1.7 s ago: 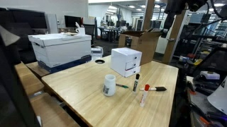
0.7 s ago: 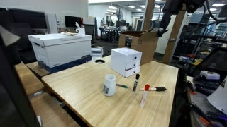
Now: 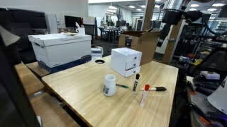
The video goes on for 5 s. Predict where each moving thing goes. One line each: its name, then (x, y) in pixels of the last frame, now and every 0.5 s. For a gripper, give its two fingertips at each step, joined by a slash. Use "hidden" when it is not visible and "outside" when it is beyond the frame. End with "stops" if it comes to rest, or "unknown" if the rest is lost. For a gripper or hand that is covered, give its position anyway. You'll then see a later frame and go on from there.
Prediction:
gripper: (160, 45)/(158, 47) (160, 51)/(159, 54) (158, 55)/(157, 59) (158, 55)/(157, 59) (159, 57)/(158, 62) (159, 60)/(159, 66) (158, 61)/(158, 67) (158, 71)/(157, 78) (158, 80)/(158, 86) (157, 81)/(158, 88) (154, 80)/(156, 87)

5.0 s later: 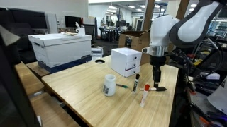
black-headed brush with white handle: (154, 89) (154, 89) (154, 89) (154, 90) (154, 91) (154, 87) (153, 83) (150, 77) (149, 73) (146, 72) (143, 74)
gripper: (154, 80)/(156, 87) (154, 83)/(155, 90) (152, 87)/(154, 94) (152, 89)/(152, 93) (152, 91)/(152, 92) (153, 88)/(153, 89) (150, 82)/(150, 84) (146, 77)/(146, 78) (145, 73)/(145, 75) (142, 71)/(142, 73) (140, 73)/(140, 75)

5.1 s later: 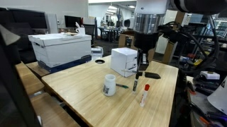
black-headed brush with white handle: (143, 74) (134, 80) (126, 86) (120, 86) (114, 81) (113, 78) (112, 76) (112, 74) (112, 74) (112, 75) (114, 75)
gripper: (139, 73)/(139, 75) (132, 78)/(132, 80) (123, 85)/(123, 87) (117, 86)/(117, 88) (111, 81)/(111, 83) (109, 75)/(109, 77) (109, 74)/(109, 76) (110, 74)/(110, 76) stops

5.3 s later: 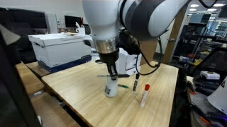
black-headed brush with white handle: (115, 76) (117, 78) (118, 80) stops
white jar with label: (111, 87) (114, 89) (114, 91) stops
gripper: (112, 74)/(113, 79) (114, 75)/(116, 81) (112, 71)/(113, 81) (112, 62)/(113, 74) (126, 66)/(130, 77) (138, 73)/(144, 82) (141, 74)/(147, 83) (138, 73)/(143, 84) (139, 73)/(143, 86) (138, 74)/(141, 87) (136, 75)/(139, 88)

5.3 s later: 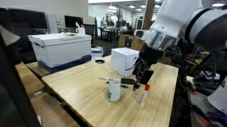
black-headed brush with white handle: (118, 80) (118, 80) (118, 80) (118, 80) (119, 80) (119, 79) (120, 78) (123, 76) (122, 70) (128, 68) (131, 69)
gripper: (134, 75)/(136, 87) (130, 76)/(131, 88) (129, 77)/(129, 89) (128, 77)/(128, 89) (127, 81)/(127, 88) (127, 83)/(127, 85) (127, 84)/(127, 85) (131, 82)/(131, 83) (130, 74)/(130, 75) (137, 70)/(137, 71) (144, 64)/(144, 65)

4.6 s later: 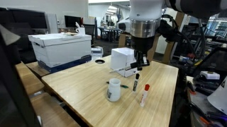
black-headed brush with white handle: (129, 68) (132, 70) (134, 72) (135, 73) (133, 71) (131, 69) (130, 69) (131, 72) (130, 74) (127, 75) (125, 77)
gripper: (139, 69)/(139, 69) (145, 65)/(145, 66) (146, 69)/(147, 70) (144, 72)/(145, 73) (140, 70)/(141, 71) (139, 67)/(140, 68) (141, 69)/(141, 69) (142, 73)/(142, 74) (140, 72)/(140, 73) (137, 74)/(138, 75) (134, 76)/(134, 76)

